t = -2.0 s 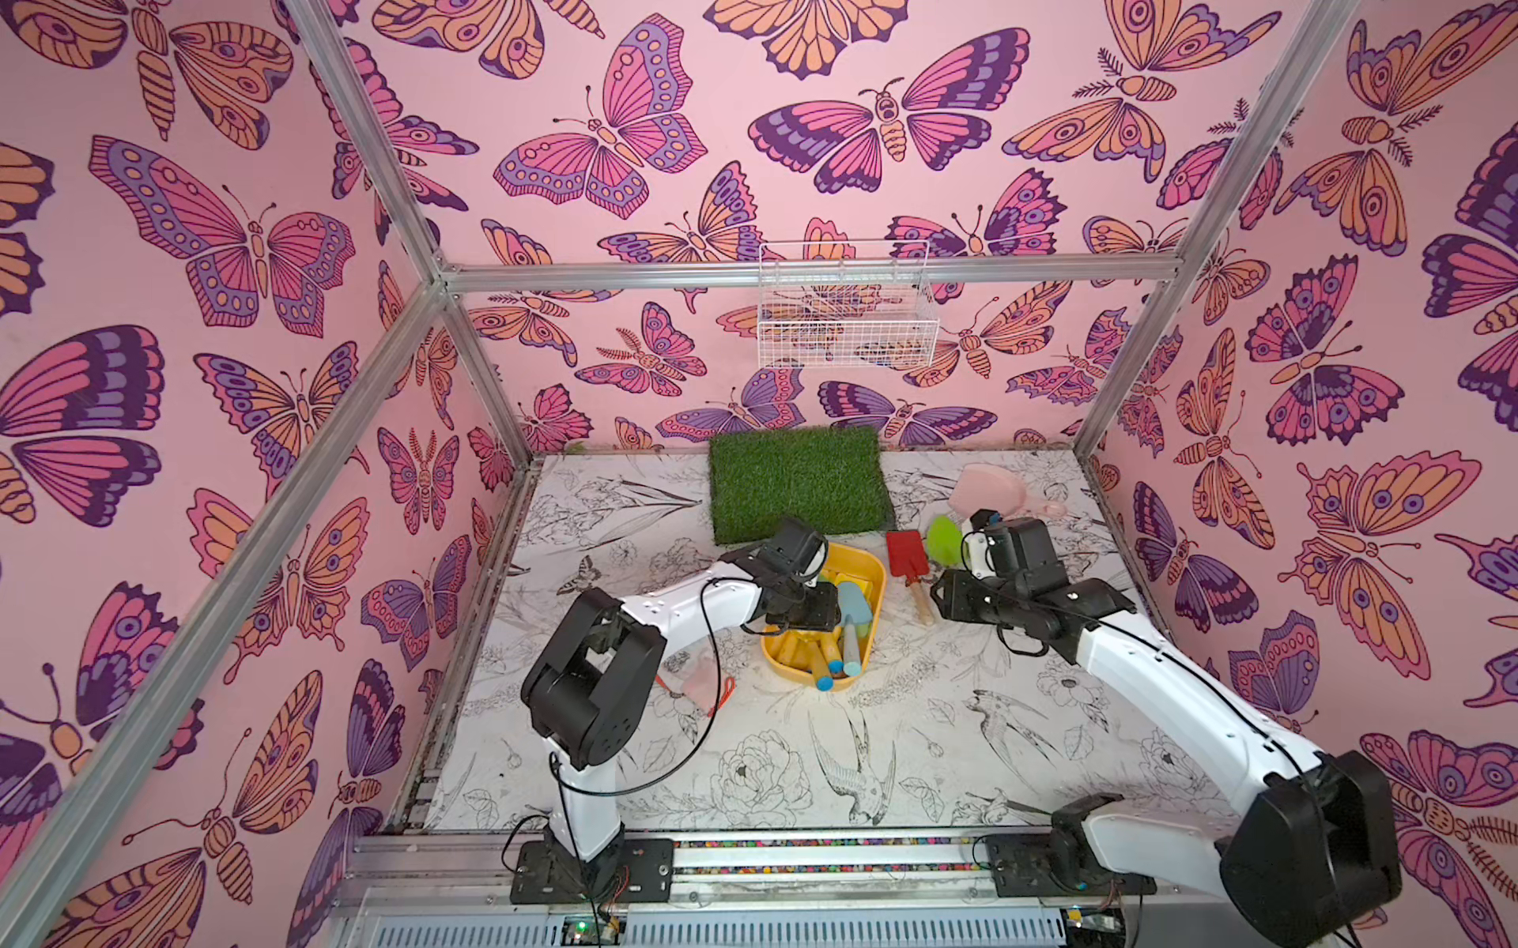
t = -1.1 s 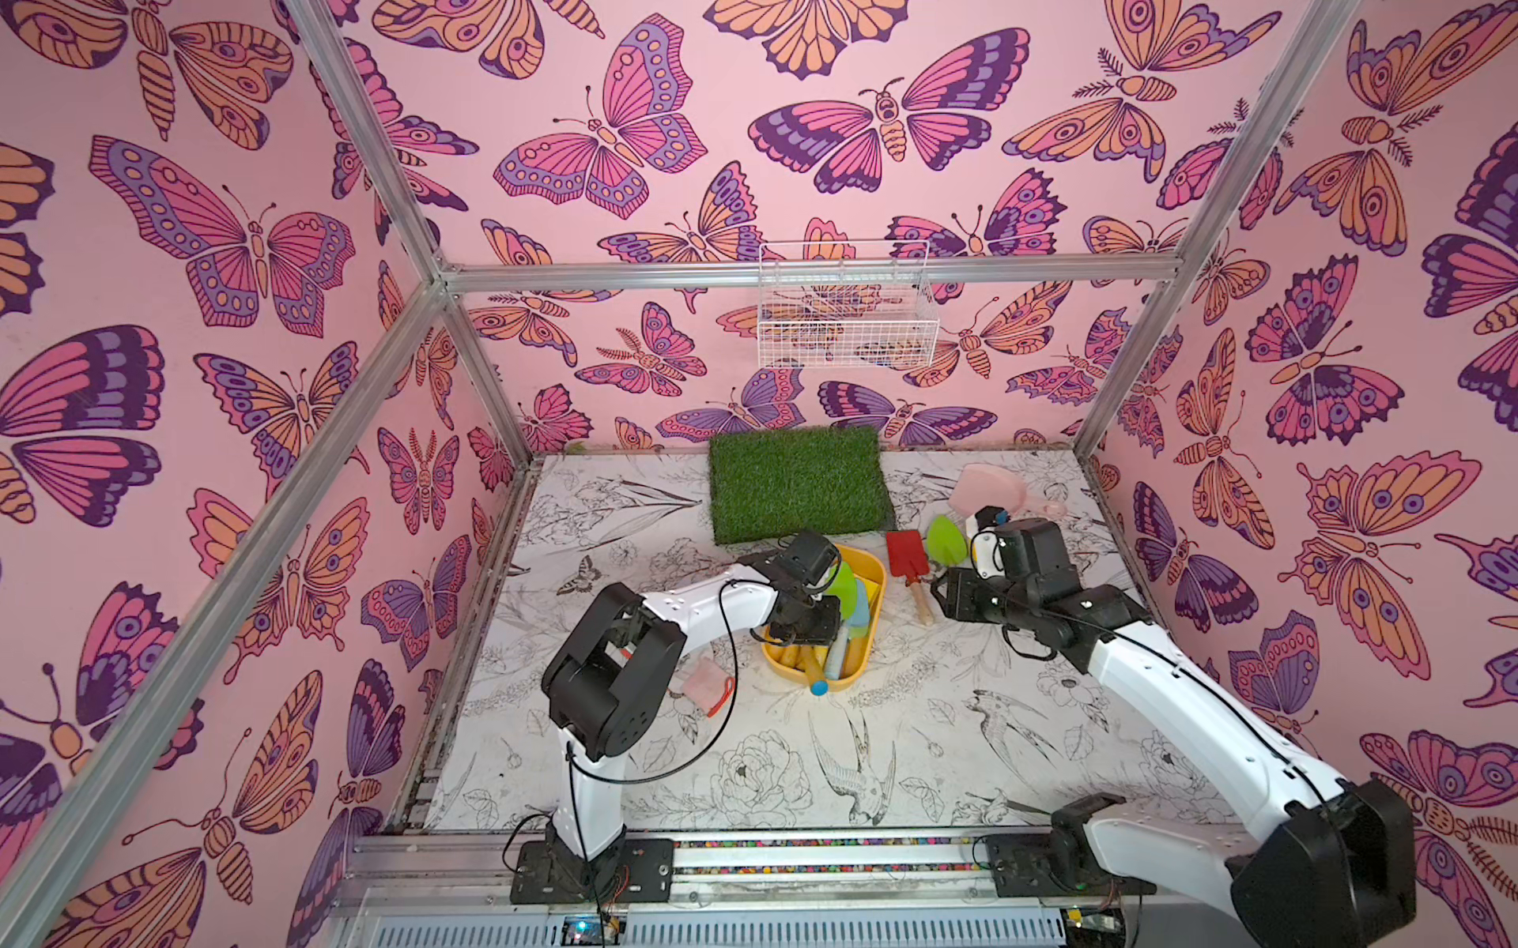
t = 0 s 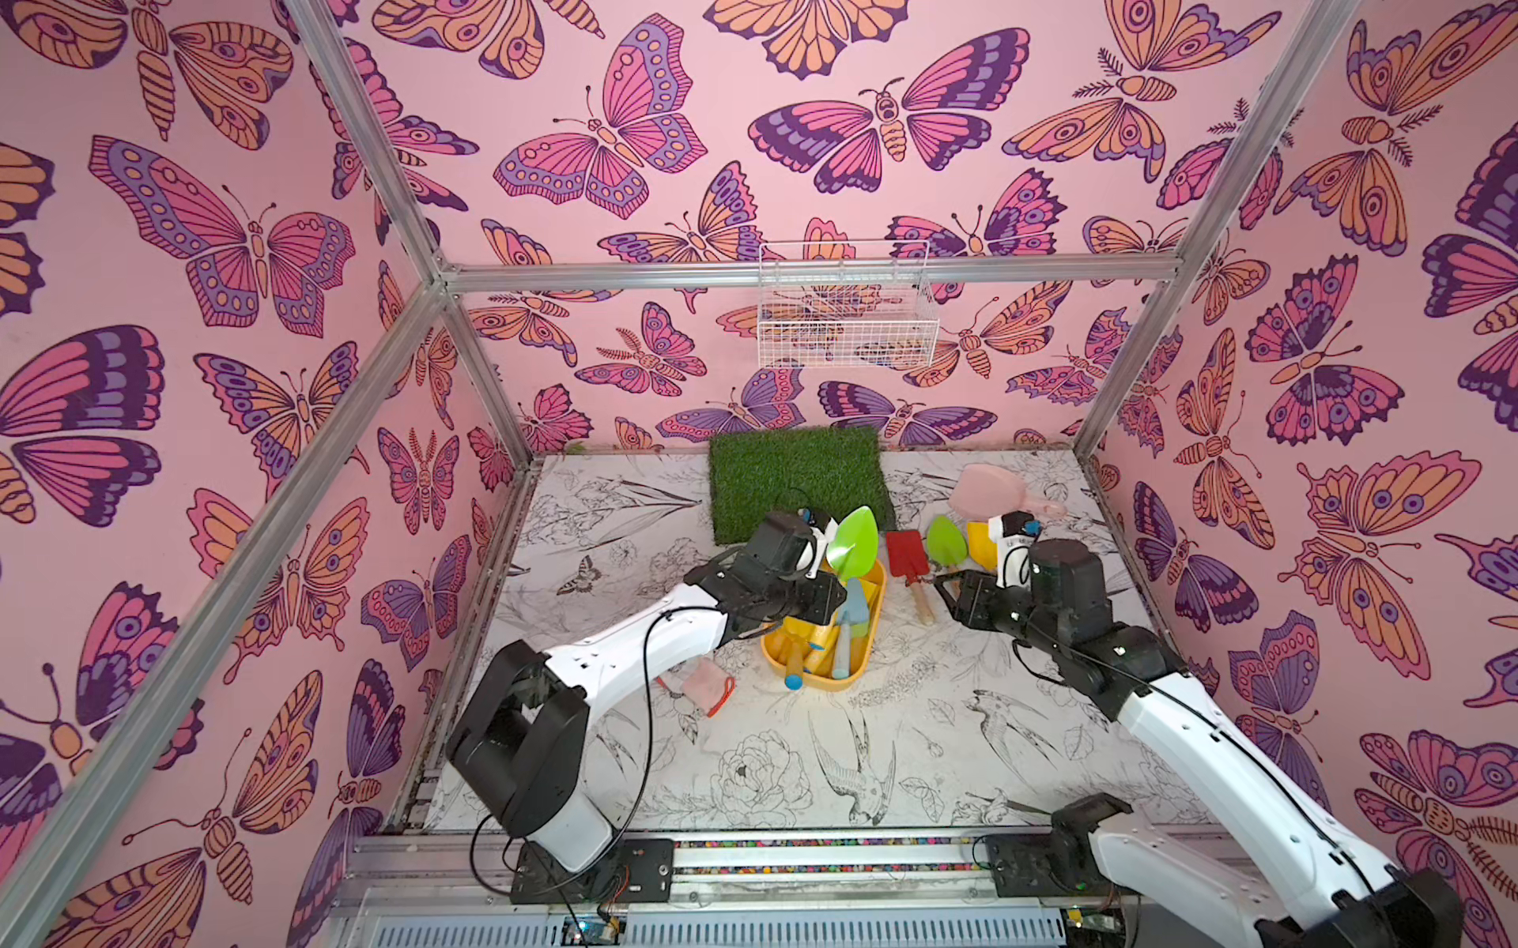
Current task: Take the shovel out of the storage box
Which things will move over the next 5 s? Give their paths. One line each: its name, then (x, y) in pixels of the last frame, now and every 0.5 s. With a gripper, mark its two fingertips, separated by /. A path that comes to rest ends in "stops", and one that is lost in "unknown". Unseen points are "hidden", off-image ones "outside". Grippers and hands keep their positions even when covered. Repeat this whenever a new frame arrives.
green shovel with yellow handle: (840, 574) (861, 576) (875, 582) (892, 587) (929, 582) (987, 583) (1050, 585) (1038, 574) (1028, 571) stops
left gripper: (830, 614)/(842, 600) (847, 616)/(861, 600) (858, 621)/(878, 604) (862, 634)/(888, 615) (855, 643)/(879, 620) (842, 640)/(864, 615) (828, 634)/(848, 608) (822, 631)/(841, 605) stops
right gripper: (934, 583)/(951, 616) (918, 578)/(939, 614) (912, 577)/(933, 609) (915, 573)/(932, 598) (949, 569)/(956, 591) (1001, 560)/(1004, 581) (1058, 550)/(1059, 569) (1049, 534)/(1049, 551) (1040, 527)/(1037, 549) (1033, 523)/(1029, 549) (1024, 522)/(1023, 548)

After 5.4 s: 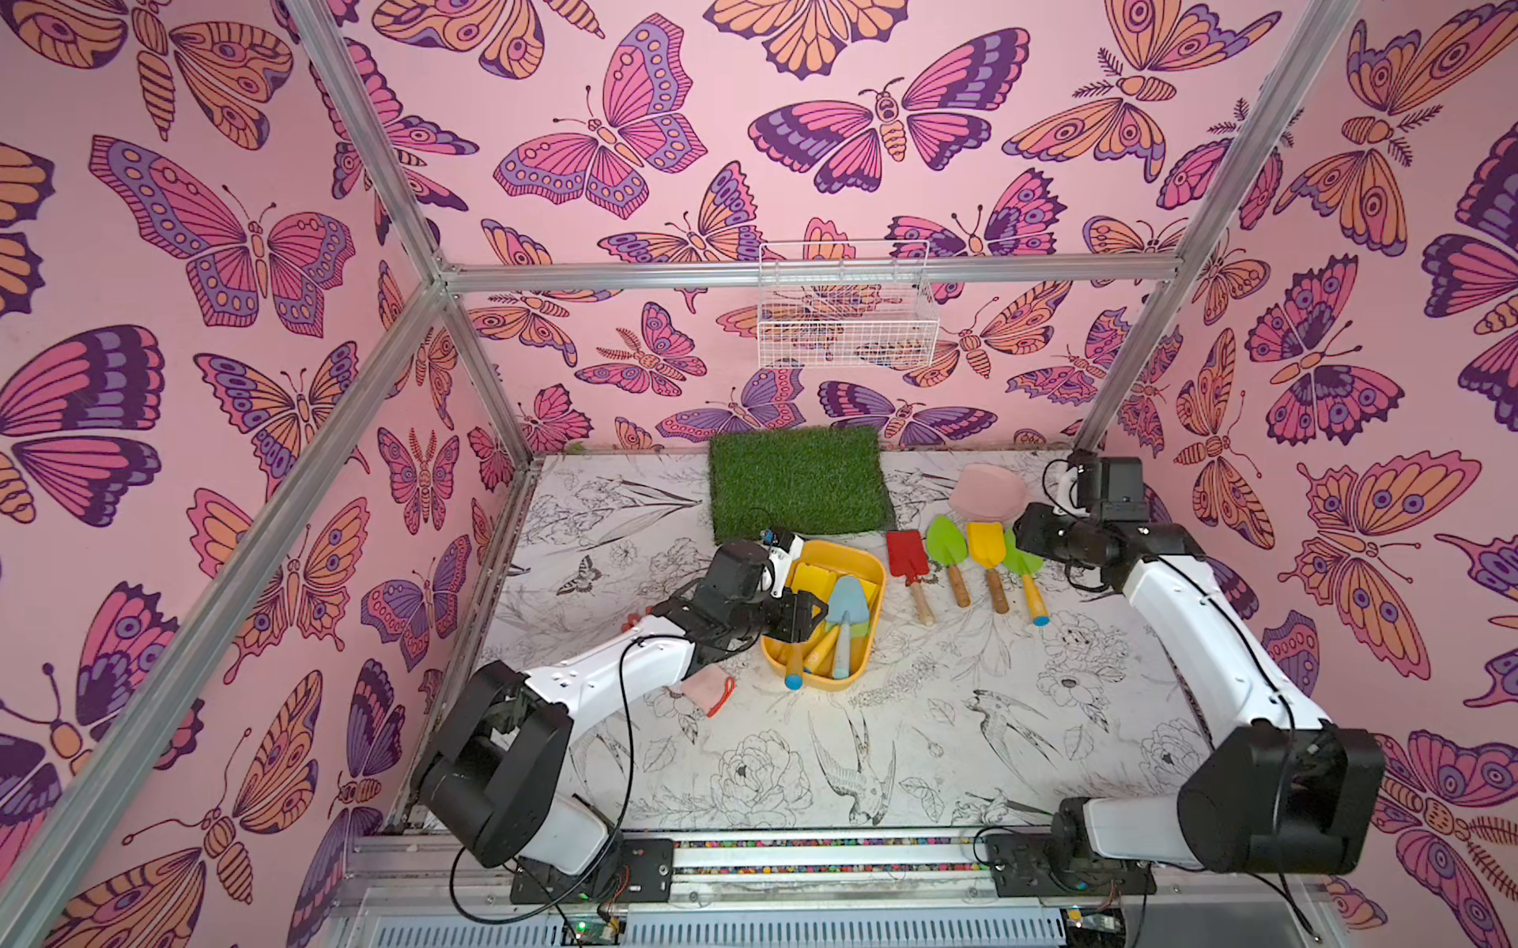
yellow shovel with blue tip: (806, 623) (806, 623) (806, 623) (806, 623) (802, 619) (797, 611) (785, 585) (790, 564) (821, 555) (842, 562) (848, 568)
left gripper: (809, 635)/(828, 609) (803, 643)/(821, 622) (797, 650)/(814, 634) (792, 656)/(808, 645) (788, 656)/(803, 649) (778, 649)/(792, 642) (771, 628)/(788, 616) (776, 621)/(790, 604) (806, 604)/(823, 588) (830, 607)/(847, 592) (834, 615)/(853, 596)
right gripper: (1018, 521)/(1018, 547) (994, 544)/(998, 571) (970, 567)/(979, 595) (951, 585)/(963, 614) (949, 585)/(961, 614) (949, 585)/(963, 616) (944, 588)/(961, 619) (939, 595)/(963, 628) (913, 590)/(939, 623) (882, 552)/(906, 583) (874, 546)/(894, 573)

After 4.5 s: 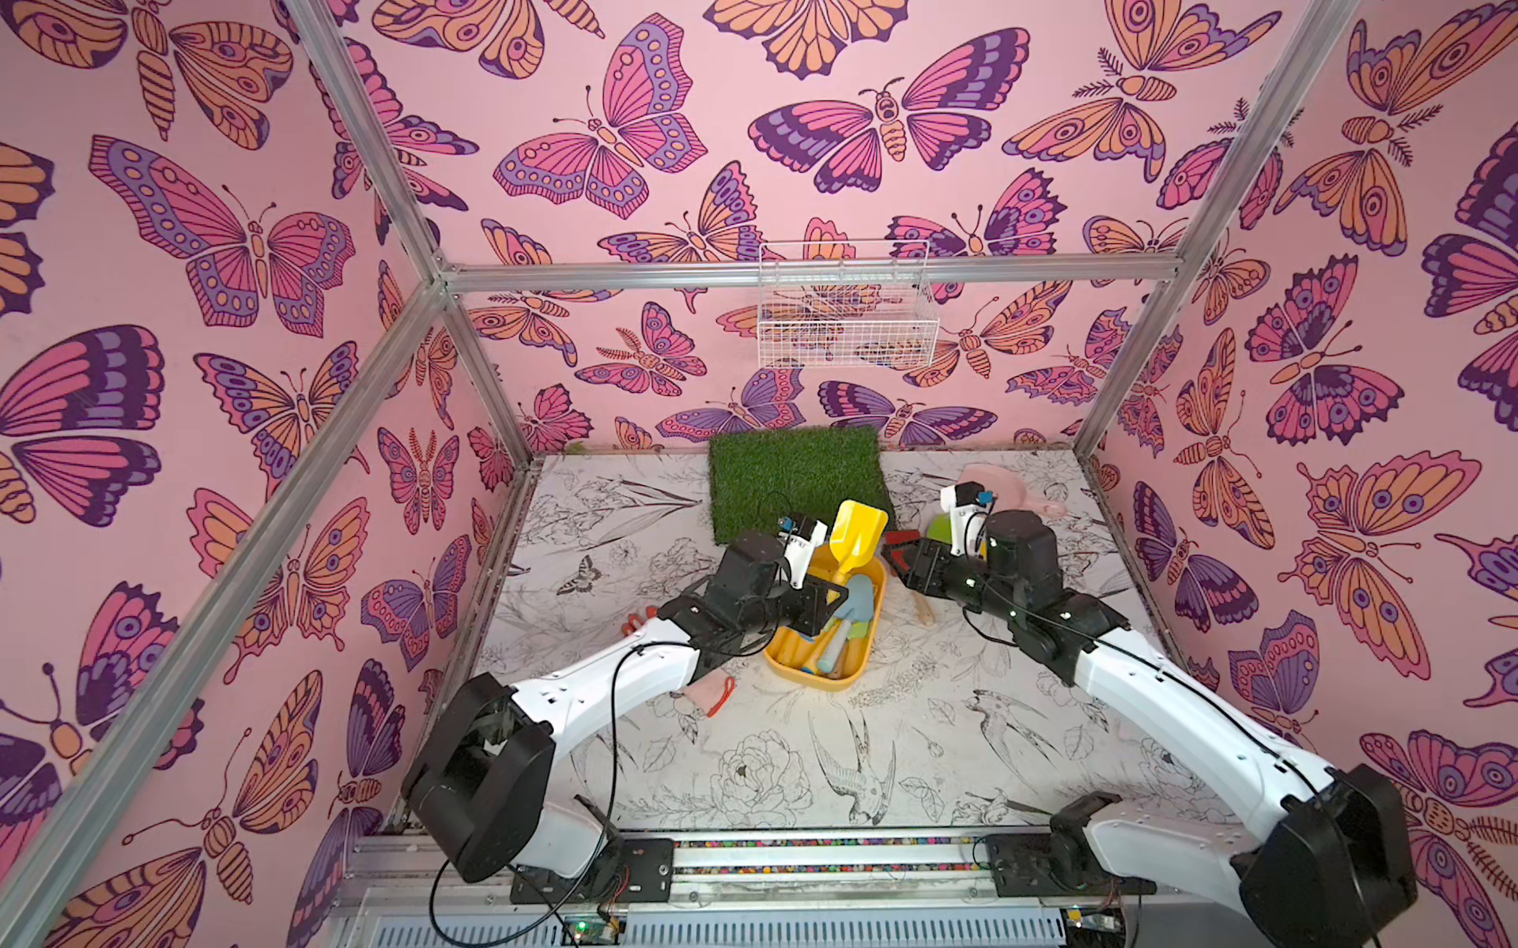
yellow shovel with blue tip: (842, 562) (848, 568) (870, 576) (957, 578) (1061, 572) stops
left gripper: (830, 607)/(847, 592) (834, 615)/(853, 596) (839, 628)/(860, 605) (830, 640)/(852, 614) (824, 642)/(845, 616) (821, 642)/(842, 616) stops
right gripper: (882, 552)/(906, 583) (874, 546)/(894, 573) (892, 553)/(901, 575) (978, 556)/(982, 576) (1072, 539)/(1072, 558) (1076, 529)/(1076, 546) (1072, 524)/(1070, 550) (1061, 518)/(1059, 543) (1050, 512)/(1048, 536) (1023, 522)/(1022, 547) (992, 548)/(994, 575)

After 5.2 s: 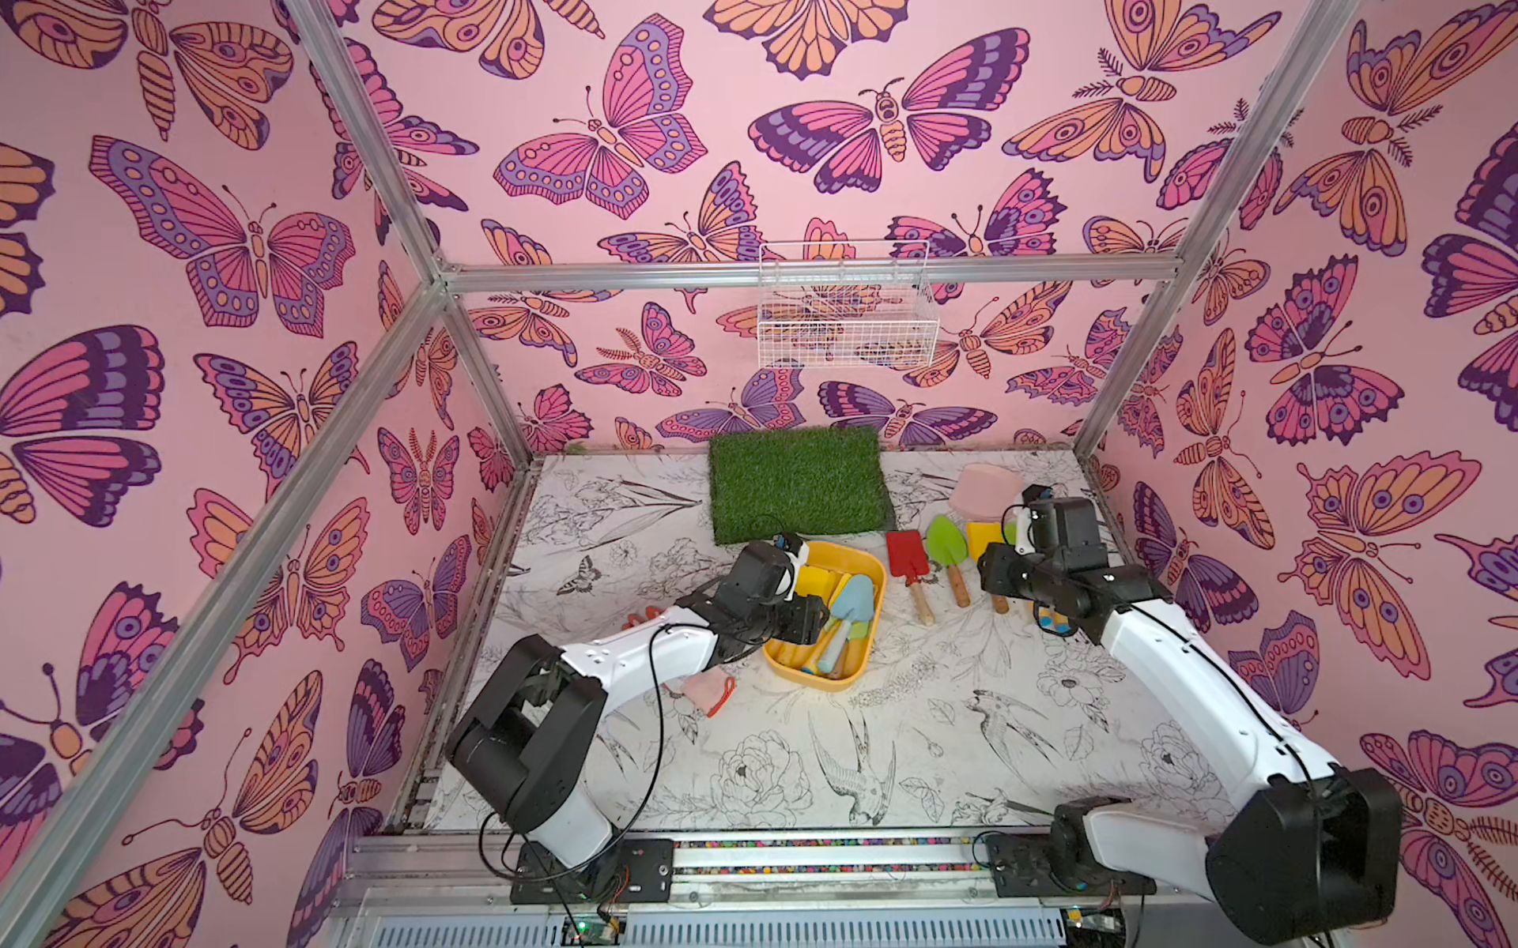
light blue shovel: (844, 619) (845, 618) (846, 615) (845, 607) (847, 585) (851, 569) (880, 581) (899, 593) (909, 601) (920, 633) (915, 671)
left gripper: (813, 638)/(830, 614) (828, 655)/(844, 634) (828, 660)/(842, 645) (828, 653)/(840, 641) (828, 638)/(842, 624) (830, 627)/(844, 615) (855, 640)/(869, 628) (869, 653)/(885, 641) (874, 664)/(897, 648) (861, 675)/(887, 649) (841, 665)/(864, 639)
right gripper: (982, 559)/(984, 588) (970, 567)/(978, 596) (965, 569)/(975, 597) (967, 569)/(977, 598) (970, 571)/(984, 602) (960, 584)/(982, 617) (934, 592)/(959, 625) (926, 584)/(950, 617) (933, 595)/(947, 620) (943, 619)/(951, 639) (932, 638)/(936, 655)

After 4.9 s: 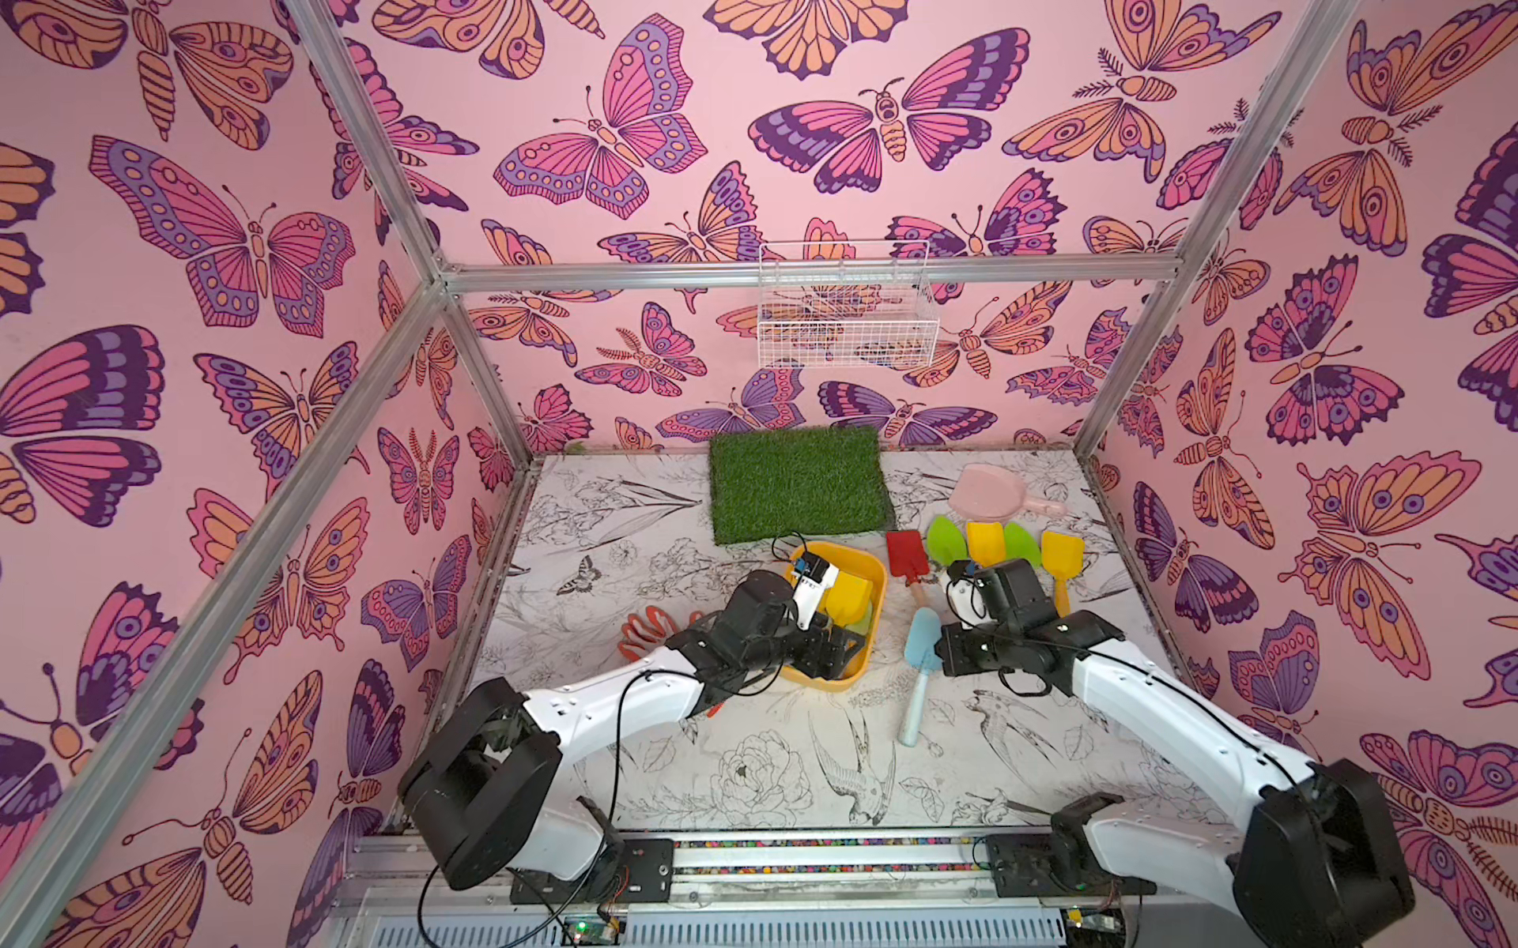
yellow scoop shovel with blue tip: (825, 616) (825, 616) (825, 616) (825, 616) (825, 616) (825, 616) (825, 615) (827, 610) (833, 595) (838, 590) (845, 585)
left gripper: (842, 666)/(866, 640) (835, 661)/(859, 635) (827, 659)/(850, 633) (822, 659)/(842, 635) (825, 656)/(843, 635) (829, 651)/(846, 635) (826, 646)/(841, 632) (824, 640)/(839, 628) (830, 630)/(845, 616) stops
right gripper: (937, 640)/(942, 656) (913, 630)/(916, 647) (910, 615)/(910, 639) (917, 611)/(924, 636) (921, 611)/(934, 638) (923, 614)/(940, 643) stops

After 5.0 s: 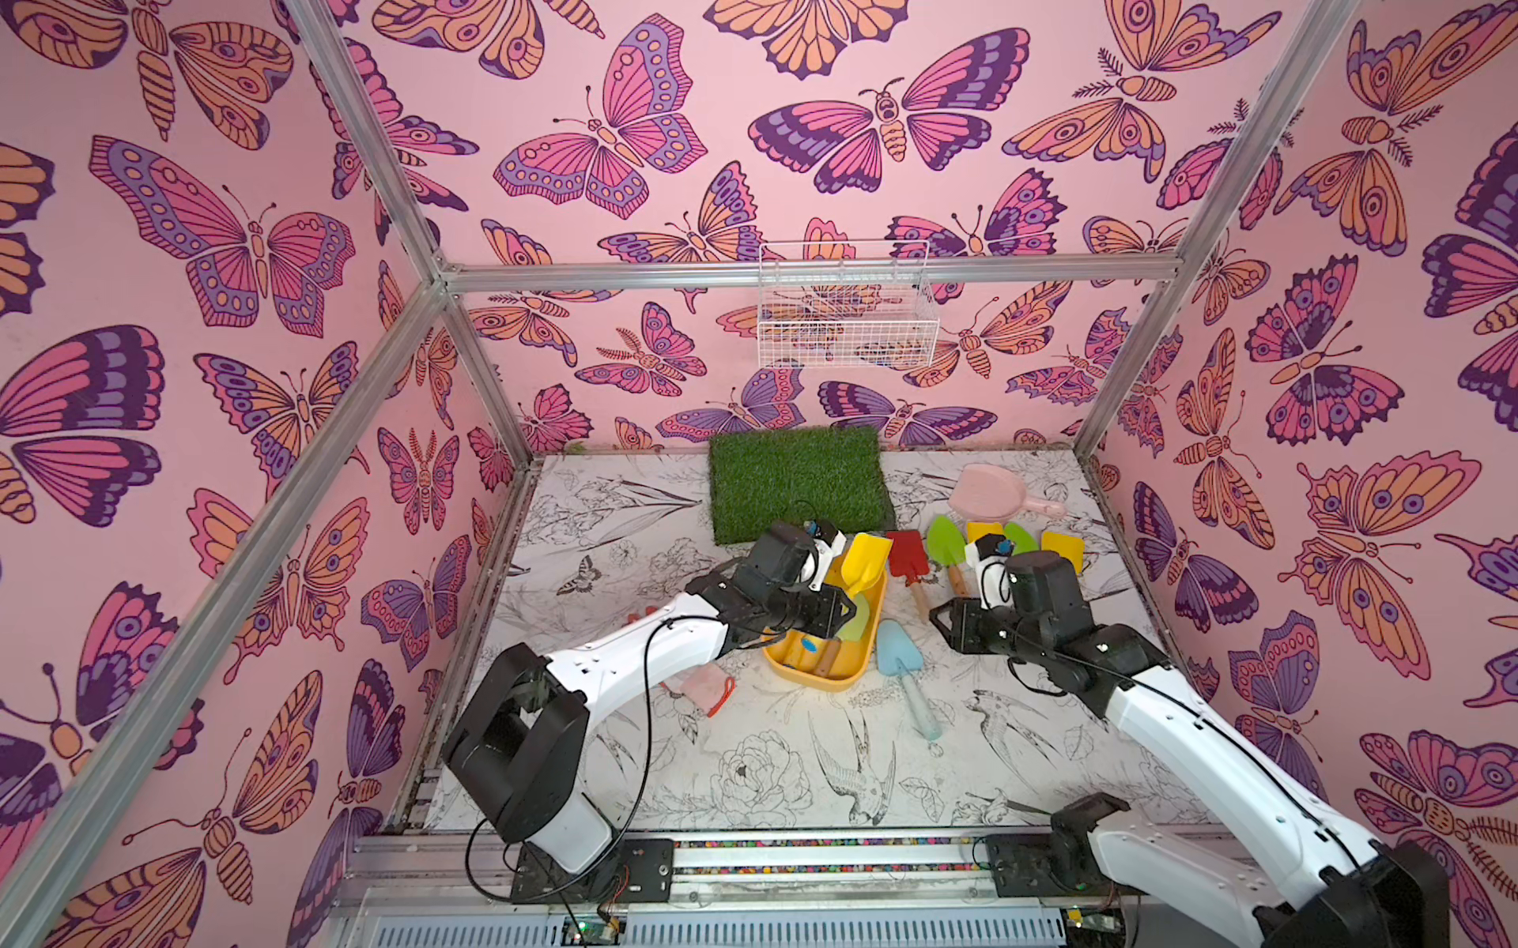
yellow scoop shovel with blue tip: (844, 585) (853, 583) (874, 583) (891, 587) (901, 592) (908, 597) (932, 619) (965, 656) (965, 670) stops
left gripper: (837, 623)/(854, 609) (842, 621)/(858, 607) (860, 621)/(876, 607) (876, 625)/(893, 613) (882, 630)/(899, 617) (883, 642)/(909, 622) (870, 656)/(898, 628) (854, 656)/(882, 630) (848, 653)/(876, 626) stops
right gripper: (930, 611)/(951, 645) (927, 594)/(951, 629) (934, 577)/(956, 613) (937, 567)/(954, 600) (937, 571)/(950, 598) (939, 575)/(951, 597) (960, 593)/(967, 612) (982, 619)/(984, 638) (966, 621)/(970, 640) (949, 621)/(956, 640) (947, 615)/(956, 644)

